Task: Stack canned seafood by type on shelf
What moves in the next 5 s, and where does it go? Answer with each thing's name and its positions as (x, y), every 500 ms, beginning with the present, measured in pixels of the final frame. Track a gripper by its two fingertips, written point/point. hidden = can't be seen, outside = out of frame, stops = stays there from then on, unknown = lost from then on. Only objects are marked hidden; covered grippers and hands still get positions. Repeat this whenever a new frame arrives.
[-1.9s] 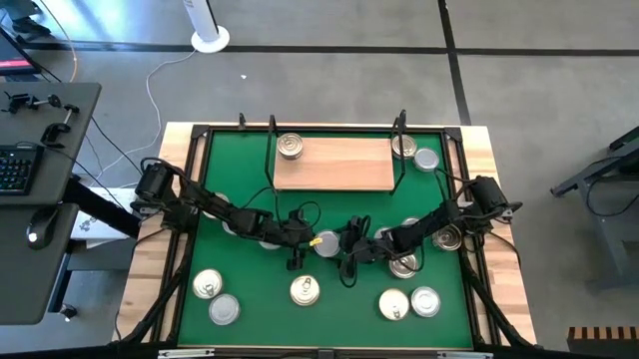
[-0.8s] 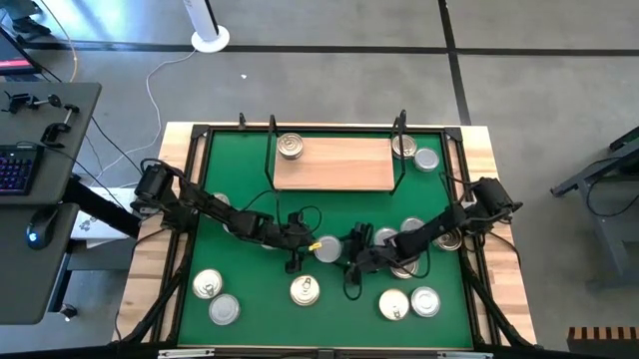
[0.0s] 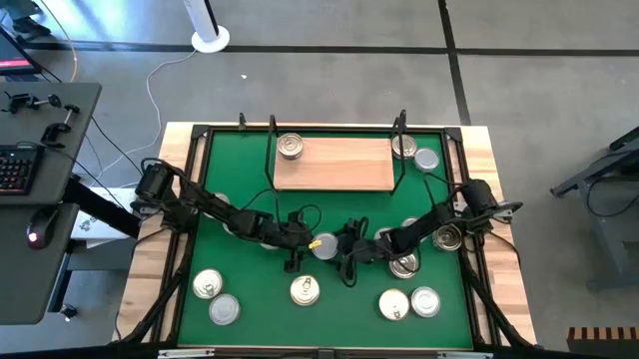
silver can: (324, 245) (327, 245) (332, 233) (331, 229) (330, 228) (330, 227) (329, 223) (329, 228) (330, 234) stops
robot's left gripper: (317, 237)/(317, 251) (313, 236)/(313, 250) (303, 229)/(305, 243) (304, 231)/(305, 245) (309, 229)/(311, 243) (316, 220)/(319, 233) (319, 217)/(321, 231) (318, 225)/(319, 239) stops
robot's right gripper: (322, 259)/(326, 236) (329, 260)/(335, 239) (336, 233)/(346, 216) (341, 233)/(347, 217) (346, 244)/(351, 226) (334, 242)/(337, 219) (327, 238)/(331, 215) (330, 248)/(335, 225) (334, 254)/(338, 232) (329, 251)/(333, 228) (327, 248)/(334, 227)

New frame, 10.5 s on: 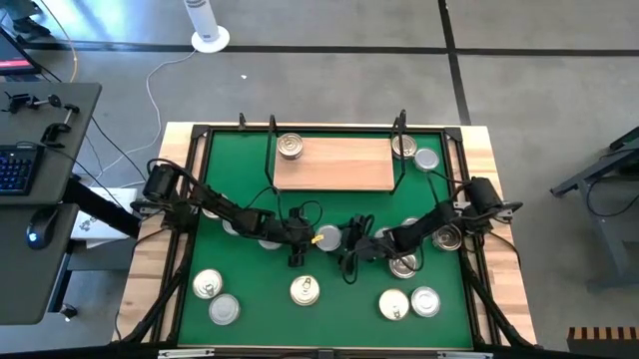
silver can: (327, 237) (327, 237) (325, 238) (330, 234) (336, 203) (342, 172) (347, 168) (352, 164) (356, 160) (353, 163) (352, 164)
robot's left gripper: (319, 234)/(319, 243) (319, 234)/(319, 243) (319, 234)/(319, 244) (313, 231)/(314, 241) (303, 229)/(304, 239) (298, 226)/(300, 237) (298, 226)/(300, 236) (298, 226)/(300, 236) (301, 224)/(303, 235) (330, 176)/(332, 180) (349, 162)/(349, 162)
robot's right gripper: (325, 251)/(332, 228) (323, 251)/(329, 226) (323, 252)/(327, 228) (330, 261)/(334, 238) (331, 247)/(340, 224) (337, 179)/(354, 163) (346, 164)/(364, 151) (347, 166)/(365, 151) (349, 170)/(366, 155) (347, 175)/(360, 156) (348, 175)/(360, 156)

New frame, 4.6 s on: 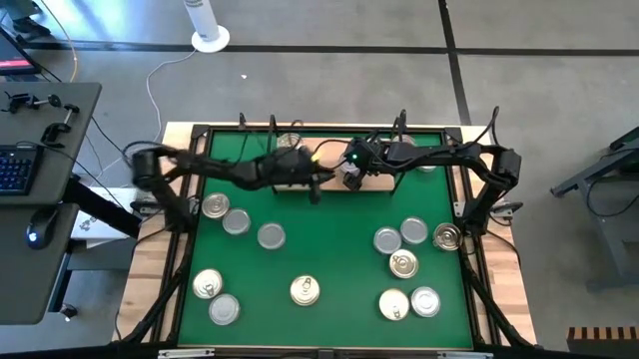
silver can: (352, 164) (352, 164) (352, 162) (351, 161) (350, 162) (350, 162) (363, 156) (370, 154) (375, 152) stops
robot's left gripper: (337, 172)/(338, 174) (349, 163)/(349, 163) (345, 163)/(345, 163) (347, 159)/(347, 159) (329, 157)/(329, 157) (279, 180)/(279, 180) (264, 188)/(264, 188) stops
robot's right gripper: (347, 174)/(360, 156) (349, 177)/(361, 157) (352, 180)/(362, 160) (354, 175)/(367, 155) (348, 167)/(356, 154) (349, 160)/(349, 159) (366, 150)/(366, 150) (369, 143)/(369, 143) (368, 150)/(368, 150) (376, 151)/(376, 151) (371, 148)/(371, 148)

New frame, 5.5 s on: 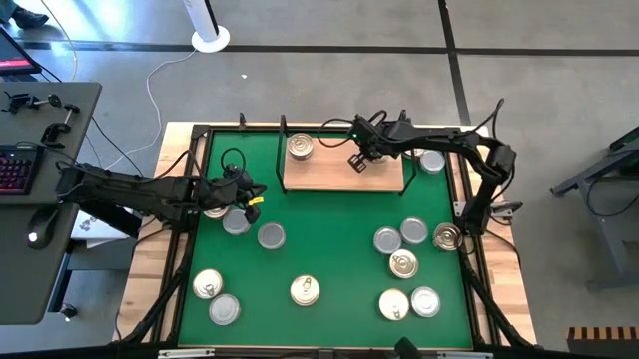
robot's left gripper: (266, 187)/(266, 187) (266, 187)/(266, 187) (267, 190)/(267, 190) (267, 190)/(267, 190) (267, 190)/(267, 190) (267, 189)/(267, 189) (267, 189)/(267, 189) (268, 188)/(268, 188) (268, 188)/(268, 188) (281, 198)/(281, 198) (268, 260)/(268, 260)
robot's right gripper: (367, 149)/(367, 149) (373, 150)/(373, 150) (368, 150)/(368, 150) (366, 153)/(366, 153) (349, 180)/(349, 180) (335, 204)/(335, 204) (337, 213)/(337, 213) (316, 250)/(316, 248) (343, 258)/(346, 241) (356, 273)/(363, 258) (331, 298)/(329, 276)

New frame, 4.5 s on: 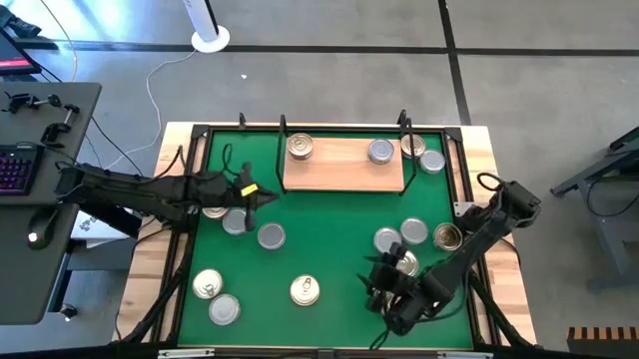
robot's left gripper: (281, 198)/(281, 198) (268, 260)/(268, 260) (273, 299)/(273, 299) (295, 301)/(295, 301) (303, 292)/(303, 292) (307, 293)/(307, 293) (298, 273)/(298, 273) (314, 270)/(314, 270) (305, 273)/(305, 273) (286, 284)/(286, 284) (299, 287)/(299, 287)
robot's right gripper: (356, 273)/(363, 258) (331, 298)/(329, 276) (325, 316)/(317, 292) (328, 299)/(326, 276) (316, 299)/(314, 272) (315, 294)/(315, 268) (315, 294)/(316, 268) (310, 296)/(311, 271) (322, 290)/(326, 268) (320, 303)/(320, 279) (312, 305)/(310, 278)

